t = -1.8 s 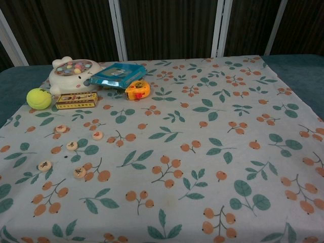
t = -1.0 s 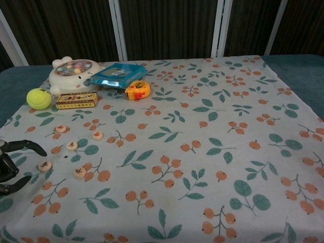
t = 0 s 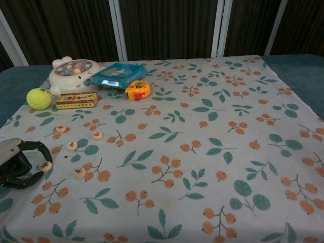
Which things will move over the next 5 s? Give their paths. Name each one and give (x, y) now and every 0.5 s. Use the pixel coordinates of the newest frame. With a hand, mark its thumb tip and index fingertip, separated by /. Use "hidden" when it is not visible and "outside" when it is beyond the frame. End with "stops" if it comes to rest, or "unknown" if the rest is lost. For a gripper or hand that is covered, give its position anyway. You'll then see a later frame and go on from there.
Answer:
round wooden chess piece with black character: (46, 167) (51, 148) (70, 144) stops
round wooden chess piece with red character: (98, 135) (98, 135) (98, 135) (98, 135) (98, 135) (98, 135) (98, 135) (98, 135) (98, 135) (98, 132) (84, 131)
left robot hand: (43, 173)/(51, 161) (49, 154)/(55, 143) (68, 149)/(73, 139) (68, 148)/(73, 138) (67, 147)/(74, 137) (74, 142)/(81, 129) (95, 137)/(100, 126) (101, 138)/(106, 127) (97, 140)/(101, 130) (97, 137)/(101, 127) (83, 136)/(88, 126)

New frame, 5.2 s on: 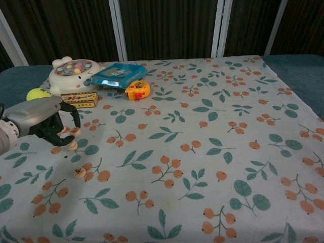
round wooden chess piece with red character: (75, 132) (74, 137) (71, 138) (71, 140) (71, 140) (71, 140) (71, 140) (69, 141) stops
left robot hand: (73, 137)/(79, 127) (72, 142)/(77, 132) (70, 143)/(75, 133) (68, 144)/(74, 134) (69, 139)/(76, 128) (77, 148)/(85, 135) (75, 151)/(83, 139) (72, 150)/(79, 139) (70, 136)/(77, 125) (63, 121)/(68, 110) (58, 128)/(62, 119)

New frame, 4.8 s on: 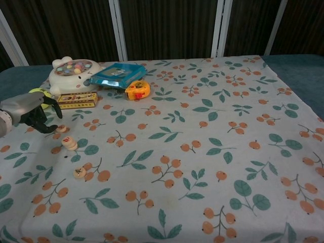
round wooden chess piece with red character: (61, 129) (61, 129) (61, 130) (60, 130) (62, 120) (63, 124) (65, 131) (66, 136) stops
left robot hand: (57, 127)/(61, 117) (60, 131)/(65, 122) (61, 134)/(65, 125) (62, 134)/(65, 126) (64, 125)/(67, 116) (63, 129)/(68, 120) (65, 136)/(70, 127) (67, 141)/(72, 132) (66, 142)/(72, 131) (70, 138)/(80, 123) (67, 176)/(80, 157)

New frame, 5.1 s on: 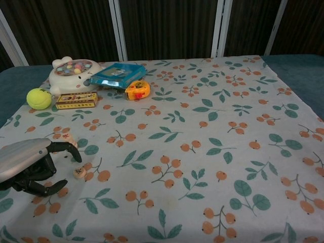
round wooden chess piece with black character: (79, 173) (79, 173) (79, 173) (78, 174) (74, 156) (65, 116) (66, 127) (67, 134) stops
left robot hand: (66, 181)/(80, 161) (73, 183)/(84, 164) (77, 182)/(85, 168) (78, 181)/(84, 170) (74, 163)/(81, 152) (65, 122)/(70, 112) (67, 132)/(72, 123) (67, 139)/(72, 130) (65, 138)/(70, 129) (64, 140)/(73, 122) outside

